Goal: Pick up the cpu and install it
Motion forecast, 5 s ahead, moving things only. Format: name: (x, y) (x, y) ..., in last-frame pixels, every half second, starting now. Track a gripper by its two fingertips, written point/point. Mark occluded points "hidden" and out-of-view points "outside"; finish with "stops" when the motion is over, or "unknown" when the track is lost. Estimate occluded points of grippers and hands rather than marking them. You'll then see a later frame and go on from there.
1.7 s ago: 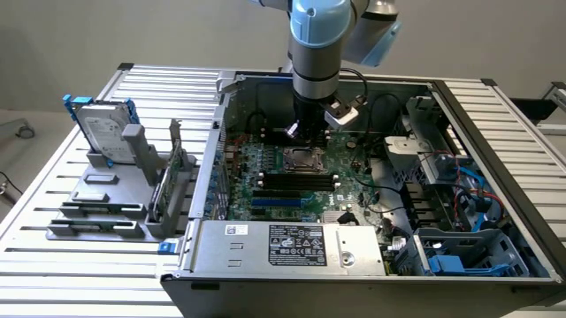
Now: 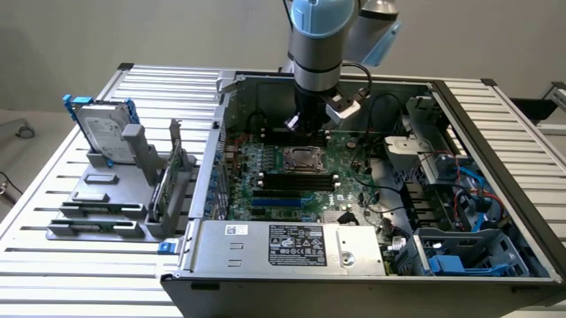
gripper: (312, 137)/(313, 137) (312, 138)/(313, 138) (312, 140)/(313, 140) (312, 143)/(313, 143) (312, 146)/(312, 146) (310, 148)/(310, 148) (307, 150)/(307, 150) (304, 151)/(304, 151) (302, 152)/(302, 152) (301, 152)/(301, 151) (297, 153)/(298, 153)

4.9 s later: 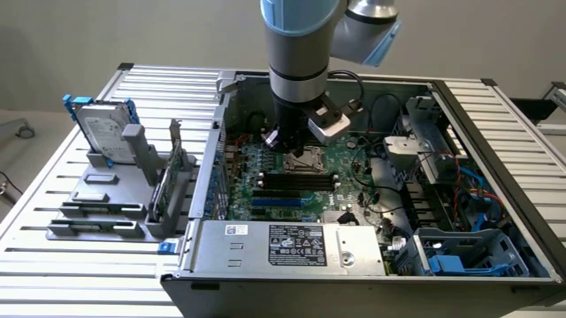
gripper: (298, 153)/(299, 153) (294, 154)/(294, 154) (289, 156)/(289, 156) (287, 158)/(287, 158) (285, 160)/(285, 160) (284, 162)/(284, 162) (283, 163)/(284, 162) (282, 165)/(282, 165) stops

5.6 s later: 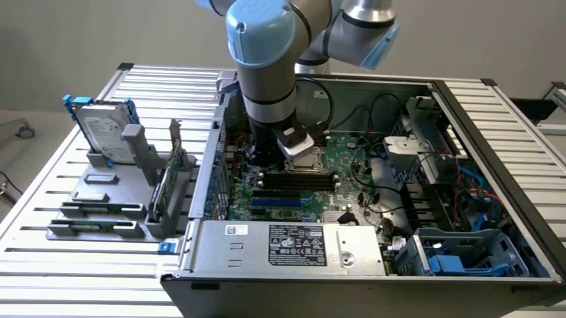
gripper: (280, 167)/(280, 167) (280, 167)/(280, 167) (280, 168)/(280, 168) (280, 169)/(280, 168) (280, 169)/(280, 169) (280, 170)/(280, 169) (279, 168)/(280, 168) (280, 162)/(280, 162) (280, 154)/(280, 154) (279, 150)/(279, 149) (278, 147)/(278, 147)

